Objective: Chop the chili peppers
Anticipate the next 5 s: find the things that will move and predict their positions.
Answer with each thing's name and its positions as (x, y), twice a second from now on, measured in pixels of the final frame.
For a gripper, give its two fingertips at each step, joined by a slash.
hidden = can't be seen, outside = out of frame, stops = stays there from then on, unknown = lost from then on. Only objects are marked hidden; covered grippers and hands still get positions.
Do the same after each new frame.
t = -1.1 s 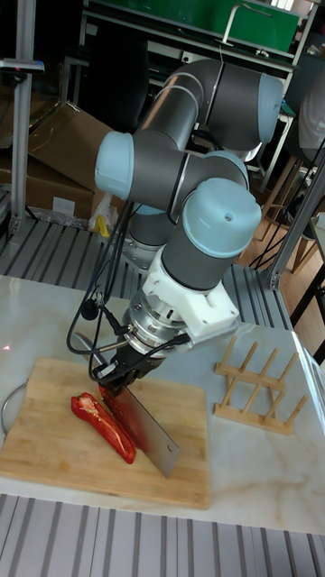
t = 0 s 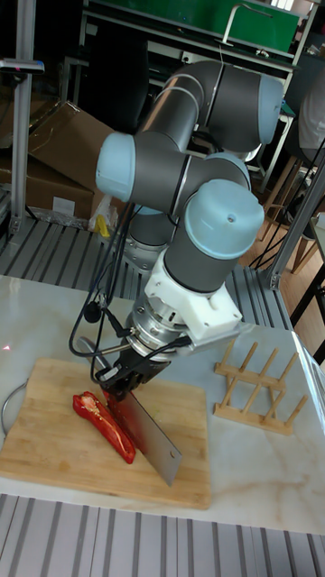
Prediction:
steel cleaver: (138, 423) (141, 429) (145, 435) (149, 440) (154, 446) (158, 450) (160, 448) (159, 430) (155, 402) (148, 363) (146, 348)
red chili pepper half: (105, 425) (106, 425) (107, 426) (109, 427) (112, 429) (112, 432) (106, 436) stops
red chili pepper half: (128, 411) (131, 411) (133, 412) (134, 413) (136, 414) stops
black robot gripper: (118, 400)/(123, 397) (122, 406)/(126, 403) (125, 412)/(129, 409) (128, 417)/(133, 414) (133, 423)/(138, 420) (138, 427)/(142, 424) (140, 425)/(145, 422) (139, 407)/(143, 404) (135, 379)/(140, 376) (129, 341)/(133, 339) (128, 327)/(133, 324)

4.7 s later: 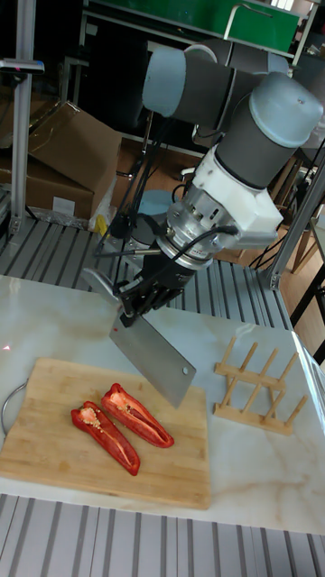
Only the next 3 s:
black robot gripper: (126, 326)/(131, 323) (130, 327)/(134, 324) (132, 327)/(137, 325) (133, 324)/(138, 322) (134, 322)/(139, 320) (133, 320)/(138, 318) (132, 319)/(137, 317)

